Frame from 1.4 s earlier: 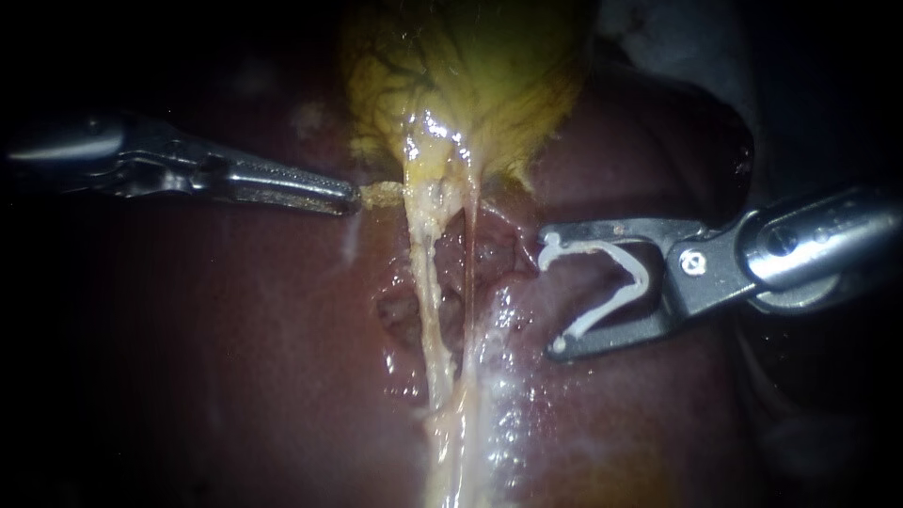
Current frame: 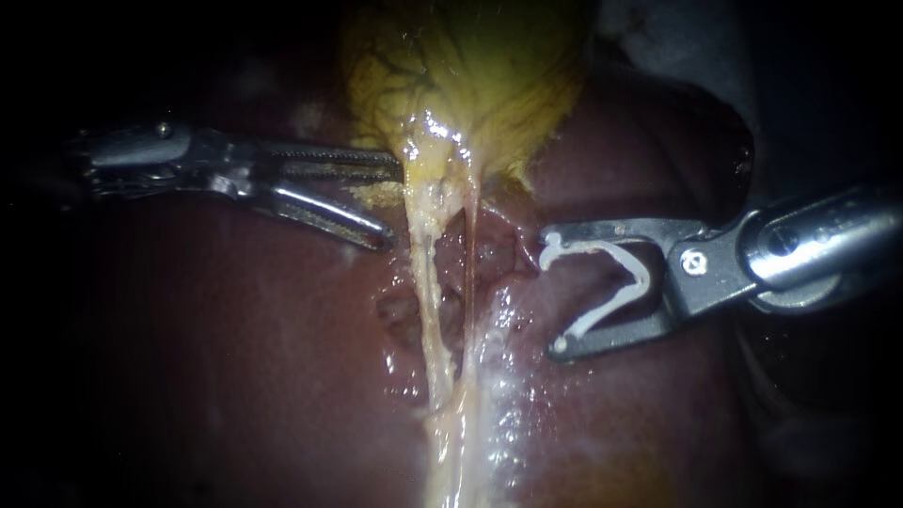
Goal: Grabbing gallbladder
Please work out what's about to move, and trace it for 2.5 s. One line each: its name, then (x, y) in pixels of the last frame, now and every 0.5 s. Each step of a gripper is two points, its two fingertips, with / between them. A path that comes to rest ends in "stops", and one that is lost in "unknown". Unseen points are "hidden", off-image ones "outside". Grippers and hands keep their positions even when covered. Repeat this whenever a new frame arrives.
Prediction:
left gripper: (405, 169)/(391, 243) (420, 183)/(419, 223) (423, 199)/(422, 210) (390, 166)/(387, 179) (366, 143)/(363, 157) (360, 137)/(357, 151)

